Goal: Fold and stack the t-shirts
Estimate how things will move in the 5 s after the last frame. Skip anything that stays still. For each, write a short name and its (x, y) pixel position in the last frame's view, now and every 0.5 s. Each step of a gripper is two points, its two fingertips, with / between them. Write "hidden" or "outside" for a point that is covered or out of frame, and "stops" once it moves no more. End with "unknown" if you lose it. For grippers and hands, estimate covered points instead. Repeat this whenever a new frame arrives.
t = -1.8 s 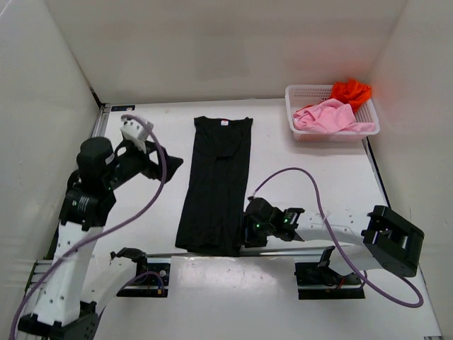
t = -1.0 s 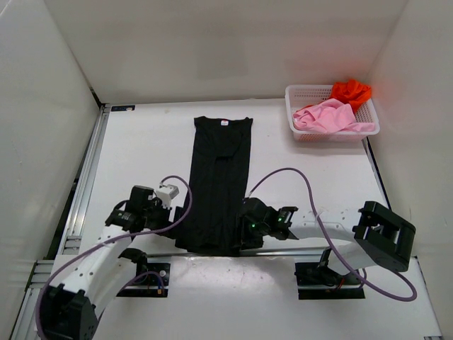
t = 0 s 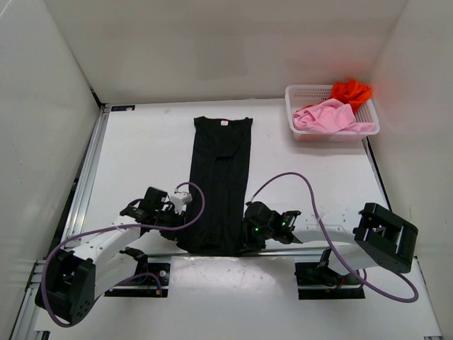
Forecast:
black t-shirt: (217, 188) (217, 183) (219, 164) (221, 160) stops
robot's left gripper: (187, 239)/(187, 239) (188, 233)/(188, 233) (190, 178)/(190, 178) (198, 161)/(198, 161) (196, 157)/(198, 157) (180, 145)/(191, 145) (181, 186)/(191, 185) (187, 192)/(195, 191) (194, 191)/(194, 191) stops
robot's right gripper: (235, 250)/(238, 250) (239, 234)/(239, 234) (239, 178)/(239, 178) (244, 164)/(244, 164) (246, 158)/(246, 158) (252, 153)/(263, 157) (245, 192)/(256, 197) (240, 196)/(248, 201) (245, 194)/(246, 194) (242, 195)/(248, 199) (239, 197)/(241, 198)

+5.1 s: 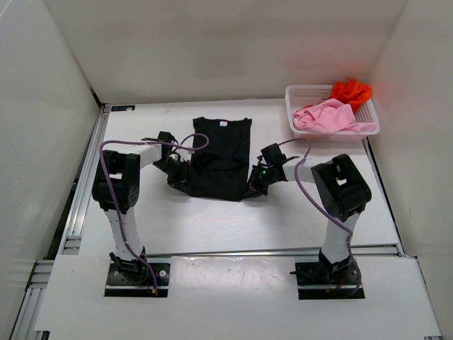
black t-shirt: (220, 160) (225, 176) (230, 188) stops
robot's left gripper: (192, 194)/(192, 194) (190, 209)/(190, 209) (180, 220)/(189, 224) (216, 191)/(226, 200) (221, 193)/(230, 203) (218, 180)/(223, 184) (205, 169)/(213, 175) (192, 171)/(202, 176) (183, 178)/(193, 181) (182, 181)/(192, 184) (182, 183)/(192, 186)
robot's right gripper: (241, 197)/(241, 197) (254, 215)/(254, 215) (263, 231)/(266, 232) (265, 232)/(275, 234) (263, 228)/(274, 232) (266, 229)/(266, 229) (264, 227)/(271, 230) (259, 193)/(259, 193) (229, 204)/(229, 204) (229, 202)/(229, 202) (229, 186)/(229, 186)

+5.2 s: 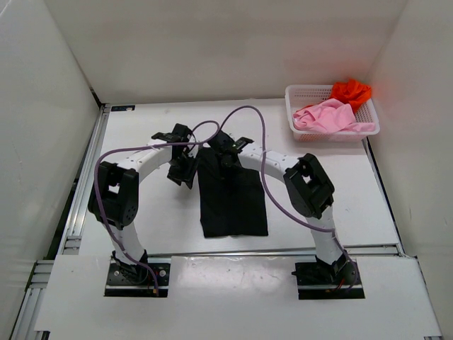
black t-shirt: (231, 191) (231, 191) (231, 191) (231, 191) (231, 191) (230, 192) (228, 193) (227, 195) (227, 194) (227, 185) (226, 173)
robot's left gripper: (182, 185)/(192, 188) (186, 190)/(196, 194) (203, 224)/(211, 229) (202, 242)/(209, 246) (207, 232)/(214, 236) (212, 236)/(212, 236) (202, 237)/(202, 237) (201, 237)/(201, 237) (199, 237)/(199, 237) (196, 218)/(196, 218) (195, 176)/(195, 176)
robot's right gripper: (229, 178)/(229, 178) (250, 176)/(261, 175) (262, 226)/(275, 227) (257, 227)/(268, 230) (258, 228)/(269, 232) (259, 228)/(267, 233) (258, 227)/(267, 232) (251, 233)/(260, 238) (257, 239)/(257, 239) (259, 217)/(259, 217) (256, 173)/(256, 173)

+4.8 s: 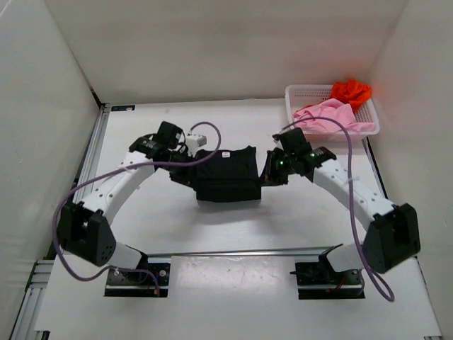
black t-shirt: (226, 175) (226, 169) (223, 161) (220, 153) (220, 153) (220, 153) (221, 165) (222, 190) (223, 200) stops
robot's left gripper: (198, 187)/(198, 187) (195, 165)/(195, 165) (193, 156)/(193, 156) (190, 145)/(192, 145) (165, 128)/(179, 127) (190, 170)/(204, 169) (196, 171)/(196, 171) (186, 209)/(195, 207) (182, 179)/(194, 180) (188, 180)/(194, 180) (188, 182)/(198, 182)
robot's right gripper: (257, 184)/(257, 184) (255, 158)/(255, 158) (248, 148)/(248, 148) (241, 140)/(245, 143) (252, 136)/(263, 142) (246, 163)/(256, 168) (248, 174)/(248, 174) (252, 218)/(257, 220) (252, 192)/(262, 192) (245, 185)/(255, 185) (240, 181)/(250, 182)

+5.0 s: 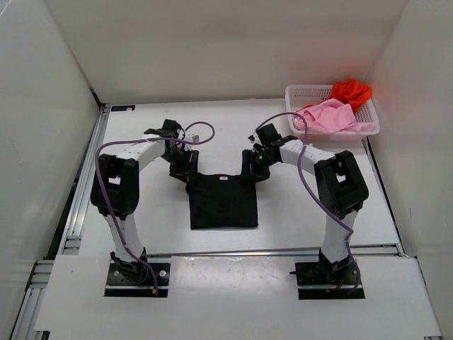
black t-shirt: (223, 200) (223, 200) (223, 200) (224, 199) (226, 196) (227, 194) (227, 194) (228, 194) (213, 183) (181, 157) (151, 133)
robot's left gripper: (188, 182)/(198, 182) (191, 187)/(196, 187) (195, 185)/(195, 185) (202, 180)/(202, 180) (199, 178)/(200, 178) (188, 170)/(198, 171) (187, 195)/(203, 196) (199, 200)/(206, 199) (198, 193)/(198, 193) (169, 169)/(169, 169) (125, 138)/(125, 138)
robot's right gripper: (240, 181)/(250, 182) (241, 181)/(247, 182) (245, 183)/(245, 183) (249, 179)/(249, 179) (254, 178)/(254, 178) (255, 166)/(265, 168) (257, 191)/(267, 193) (256, 192)/(266, 195) (259, 190)/(269, 192) (270, 185)/(280, 187) (272, 178)/(283, 180)

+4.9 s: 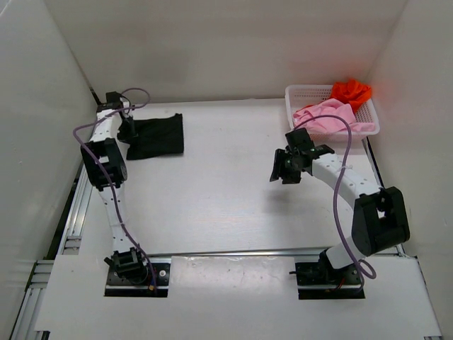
black t-shirt: (156, 137) (134, 119) (130, 117) stops
pink t-shirt: (330, 118) (330, 118) (330, 118) (330, 118) (330, 118) (333, 117) (354, 93) (339, 105) (332, 103) (324, 132) (325, 131)
orange t-shirt: (344, 101) (344, 101) (344, 101) (344, 101) (343, 101) (339, 104) (334, 99) (328, 107) (326, 102) (324, 120) (324, 120)
robot's left gripper: (134, 144)/(134, 144) (110, 127)/(110, 127) (97, 124)/(109, 121) (87, 113)/(108, 108) (106, 100)/(132, 98) (113, 140)/(138, 138) (104, 149)/(131, 146) (110, 151)/(137, 149) (114, 157)/(140, 155) (117, 162)/(142, 160) (118, 165)/(142, 162)
robot's right gripper: (271, 180)/(282, 182) (274, 179)/(285, 181) (273, 179)/(284, 181) (276, 149)/(289, 152) (314, 109)/(327, 116) (323, 115)/(323, 115) (371, 47)/(371, 47) (352, 47)/(352, 47) (348, 35)/(363, 46) (325, 113)/(346, 123) (309, 153)/(330, 162)

